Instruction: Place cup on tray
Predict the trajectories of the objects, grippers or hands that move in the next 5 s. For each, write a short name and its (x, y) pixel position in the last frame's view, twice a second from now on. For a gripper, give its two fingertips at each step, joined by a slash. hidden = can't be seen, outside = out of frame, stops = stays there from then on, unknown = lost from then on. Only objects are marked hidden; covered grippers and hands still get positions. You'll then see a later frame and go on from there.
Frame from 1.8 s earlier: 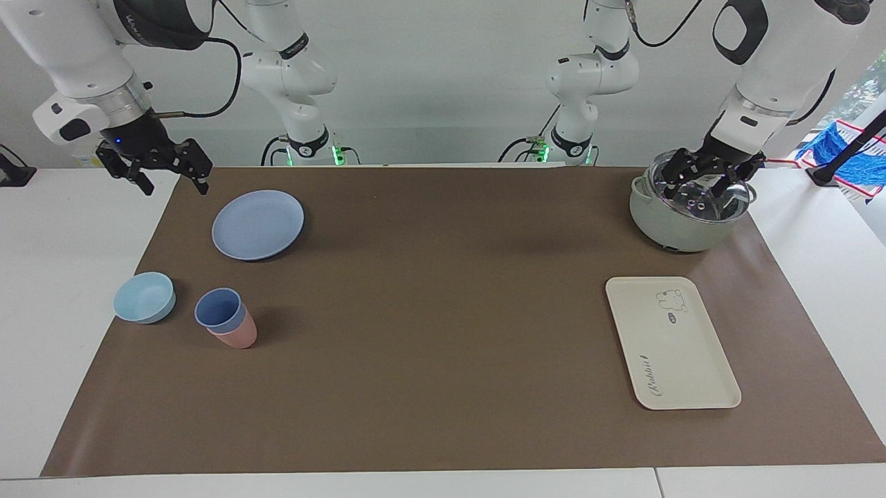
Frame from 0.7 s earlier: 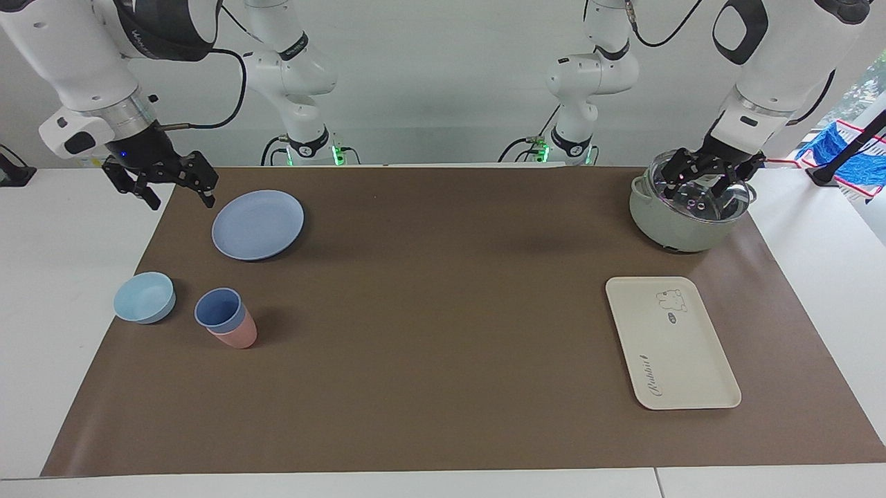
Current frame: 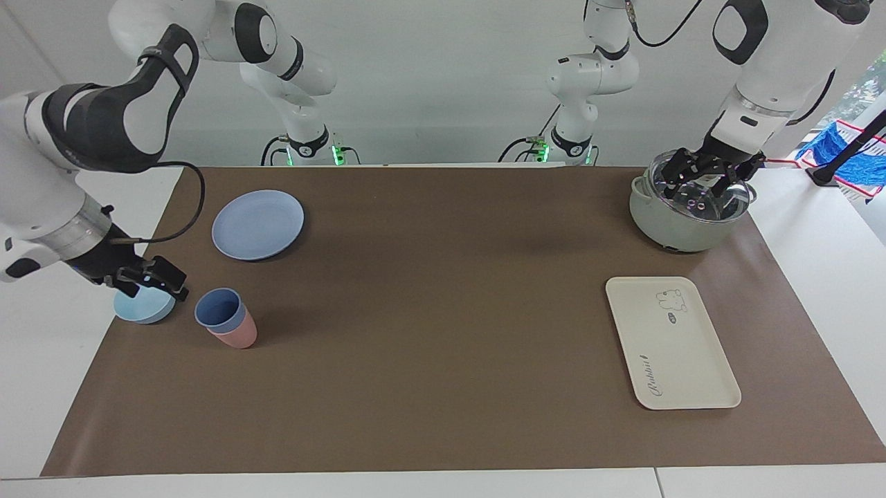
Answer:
blue cup: (226, 315) (226, 315) (226, 315) (226, 315) (226, 315) (226, 315) (226, 314) (227, 311) (226, 302) (244, 288) (318, 273)
pink cup: (231, 324) (231, 324) (231, 324) (231, 324) (231, 324) (231, 324) (232, 323) (233, 321) (236, 313) (258, 298) (330, 284)
robot's right gripper: (139, 294)/(184, 297) (144, 337)/(178, 345) (175, 343)/(197, 360) (197, 327)/(216, 350) (209, 319)/(225, 346) (220, 318)/(233, 346) (224, 315)/(237, 343) (231, 316)/(240, 340) (236, 314)/(242, 339) (249, 293)/(251, 319) (327, 276)/(331, 305)

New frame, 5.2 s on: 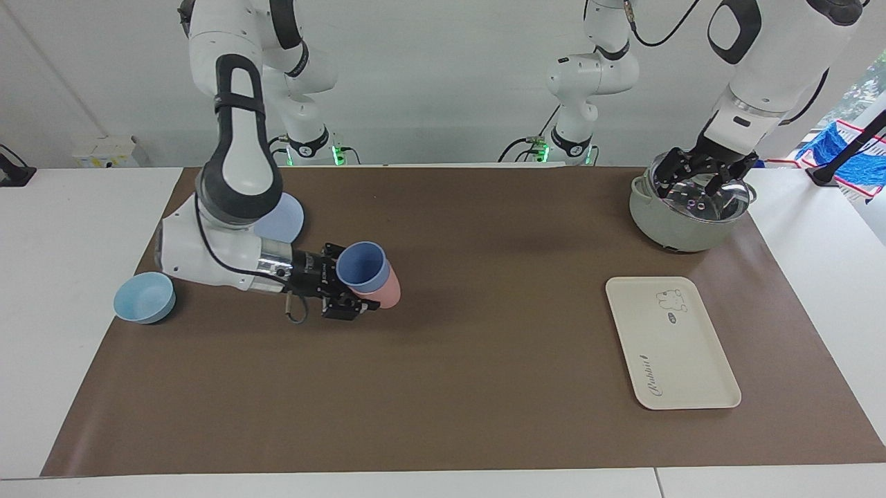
blue cup: (367, 271) (439, 263) (488, 256) (506, 252) (504, 255) (504, 254) (507, 249) (528, 231) (607, 236) (681, 278) (681, 309)
pink cup: (375, 284) (444, 278) (488, 272) (506, 269) (504, 271) (504, 272) (503, 273) (485, 280) (413, 295) (314, 300) (265, 300)
robot's left gripper: (664, 195)/(707, 192) (577, 201)/(616, 192) (525, 222)/(561, 210) (521, 236)/(553, 223) (509, 243)/(534, 234) (519, 246)/(524, 244) (523, 243)/(524, 242) (532, 212)/(534, 211) (634, 219)/(635, 219) (698, 274)/(699, 273) (694, 302)/(695, 302)
robot's right gripper: (376, 273)/(380, 304) (442, 268)/(446, 299) (494, 258)/(497, 287) (500, 259)/(503, 287) (500, 259)/(502, 287) (500, 260)/(502, 288) (500, 261)/(501, 288) (493, 266)/(494, 294) (415, 290)/(413, 321) (314, 294)/(311, 325) (261, 288)/(258, 317)

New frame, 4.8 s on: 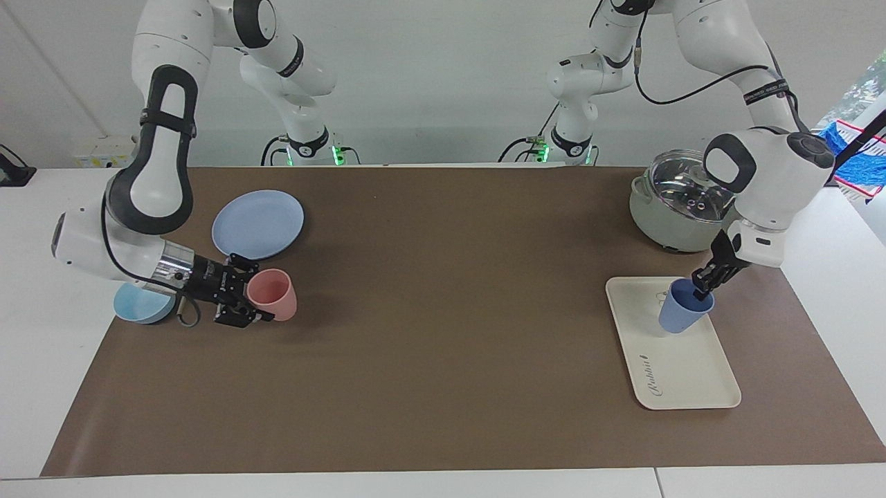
blue cup: (684, 306) (678, 314) (673, 319) stops
pink cup: (271, 295) (255, 307) (246, 315) stops
robot's left gripper: (701, 297)/(702, 296) (692, 305)/(693, 304) (690, 311)/(692, 310) (685, 301)/(714, 296) (664, 245)/(708, 243) (682, 199)/(729, 199) (678, 202)/(725, 202) (680, 200)/(727, 200) (682, 196)/(729, 196) (681, 187)/(728, 187) (679, 188)/(726, 188)
robot's right gripper: (278, 287)/(276, 317) (252, 298)/(252, 327) (248, 309)/(250, 338) (247, 310)/(249, 338) (247, 310)/(250, 338) (244, 307)/(248, 340) (209, 301)/(213, 331) (166, 270)/(182, 294) (166, 225)/(204, 238) (144, 180)/(193, 186) (159, 159)/(210, 164)

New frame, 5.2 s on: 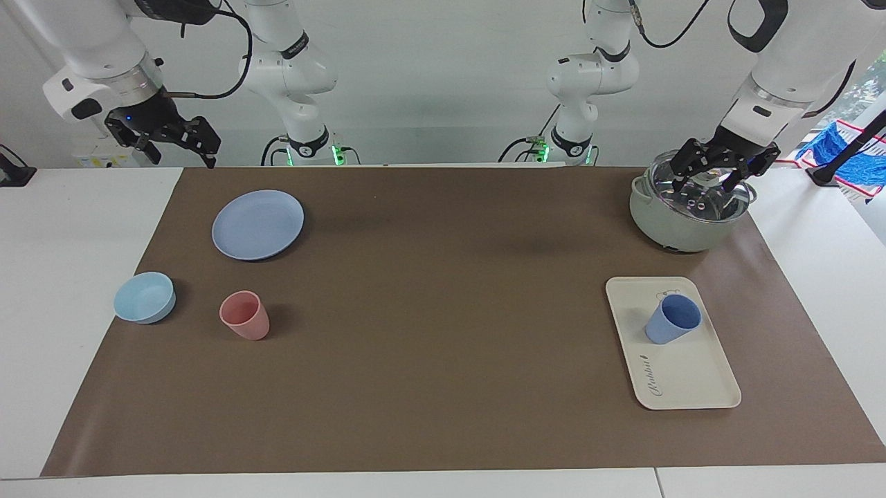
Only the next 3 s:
robot's right gripper: (160, 160)/(211, 164) (159, 163)/(209, 167) (164, 165)/(215, 168) (162, 168)/(213, 171) (164, 178)/(214, 180) stops

